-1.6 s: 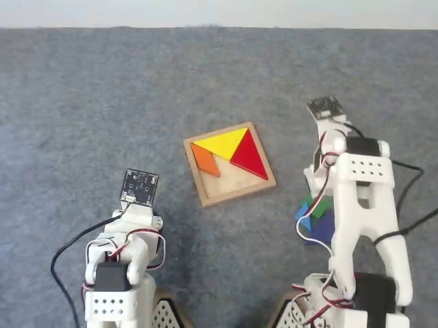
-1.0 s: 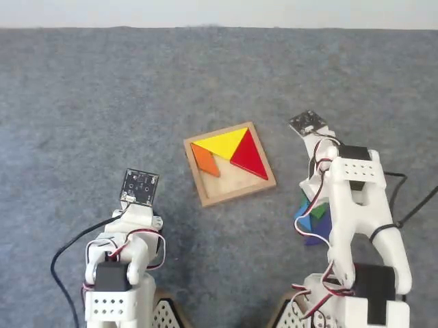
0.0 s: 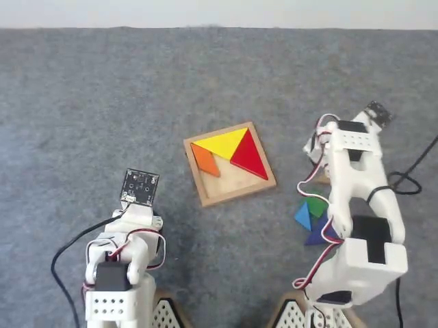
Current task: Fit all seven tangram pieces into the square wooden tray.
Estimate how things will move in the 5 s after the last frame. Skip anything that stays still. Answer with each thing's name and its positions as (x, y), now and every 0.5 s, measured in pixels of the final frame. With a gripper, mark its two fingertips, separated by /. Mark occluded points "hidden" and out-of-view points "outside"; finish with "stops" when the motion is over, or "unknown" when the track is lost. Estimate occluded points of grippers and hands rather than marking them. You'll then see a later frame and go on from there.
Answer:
small tan triangle: (326, 176) (329, 175) (332, 174) (303, 175) hidden (272, 230) stops
right gripper: (318, 166)/(335, 180) (322, 165)/(336, 177) (326, 165)/(338, 175) (296, 170)/(309, 167) (264, 169)/(270, 157) (246, 166)/(249, 154) (257, 204)/(268, 193) (263, 224)/(276, 211) (264, 235)/(281, 223) stops

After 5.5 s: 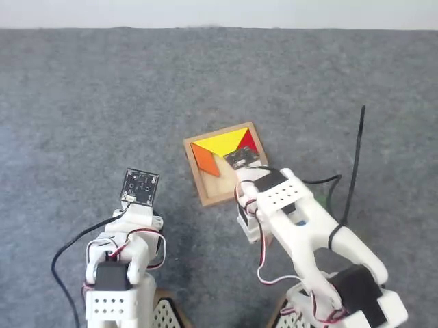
small tan triangle: (271, 231) (269, 232) (274, 230) (278, 228) hidden (250, 176) (234, 168) (226, 170) stops
right gripper: (261, 234)/(277, 225) (260, 234)/(274, 225) (265, 232)/(279, 224) (270, 229)/(284, 222) (270, 215)/(284, 208) (249, 179)/(263, 173) (226, 164)/(239, 156) (218, 169)/(231, 160) (219, 162)/(233, 153) (228, 167)/(242, 158) (239, 193)/(249, 185)

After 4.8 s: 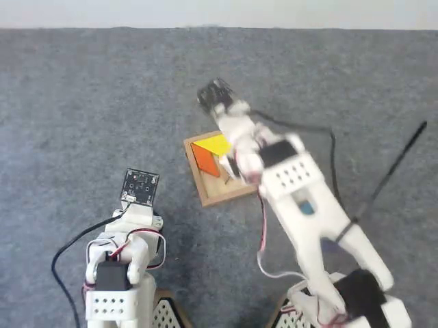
square wooden tray: (230, 165) (230, 164) (229, 157) (228, 157) (228, 157) (228, 157) (229, 161) (232, 168) (234, 174) stops
large yellow triangle: (222, 143) (224, 143) (228, 139) (228, 139) (228, 139) (228, 139) (228, 142) (228, 148) (229, 153) stops
large red triangle: hidden (249, 156) (250, 154) (250, 154) hidden hidden hidden hidden (254, 168) stops
orange parallelogram: (205, 160) (205, 160) (207, 151) (207, 151) (207, 151) (207, 151) (208, 156) (209, 163) (209, 169) stops
small tan triangle: (229, 170) hidden hidden hidden hidden (223, 159) (224, 163) (225, 170) (226, 176) stops
right gripper: (240, 182)/(253, 174) (236, 208)/(243, 202) (231, 192)/(237, 187) (229, 185)/(235, 180) (227, 173)/(233, 168) (228, 172)/(234, 166) (242, 179)/(249, 174) (262, 188)/(271, 184) (282, 197)/(294, 193) (299, 201)/(319, 199) (303, 200)/(329, 204)

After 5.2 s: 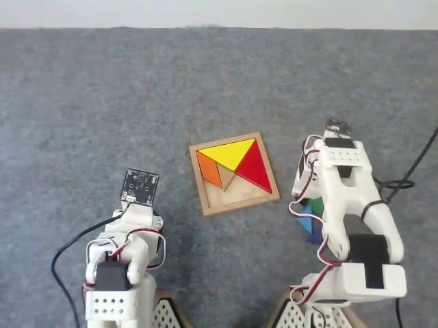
green square: (315, 204) (315, 197) hidden hidden hidden hidden (238, 188) stops
right gripper: (305, 198)/(330, 204) (304, 194)/(326, 199) (264, 190)/(285, 180) (253, 196)/(268, 181) (242, 201)/(250, 182) (239, 201)/(247, 181) (236, 198)/(244, 177) (235, 196)/(244, 175) (249, 195)/(263, 176) (279, 214)/(297, 200) (292, 222)/(314, 217)

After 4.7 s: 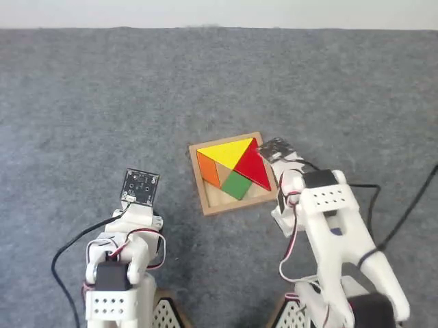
small light blue triangle: hidden (305, 218) (305, 219) (302, 210) (293, 197) hidden (237, 154) (238, 155) stops
right gripper: (292, 227)/(312, 215) (292, 219)/(315, 218) (293, 215)/(313, 219) (292, 206)/(307, 209) (263, 186)/(278, 189) (234, 169)/(248, 171) (233, 152)/(248, 154) (228, 148)/(243, 148) (232, 151)/(247, 149) (236, 153)/(250, 151) (229, 154)/(240, 151)

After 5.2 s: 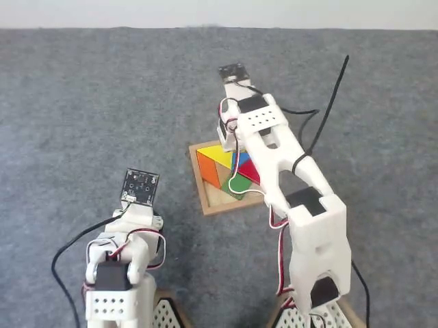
small light blue triangle: (239, 159) (246, 175) (250, 187) (251, 191) (251, 191) (251, 192) (251, 193) hidden hidden hidden hidden
right gripper: (235, 155)/(245, 152) (242, 171)/(251, 168) (249, 181)/(257, 179) (255, 182)/(263, 180) (257, 185)/(265, 183) (261, 189)/(269, 187) (268, 190)/(275, 188) (258, 208)/(266, 206) (255, 213)/(263, 210) (253, 208)/(261, 205) (252, 204)/(259, 201)

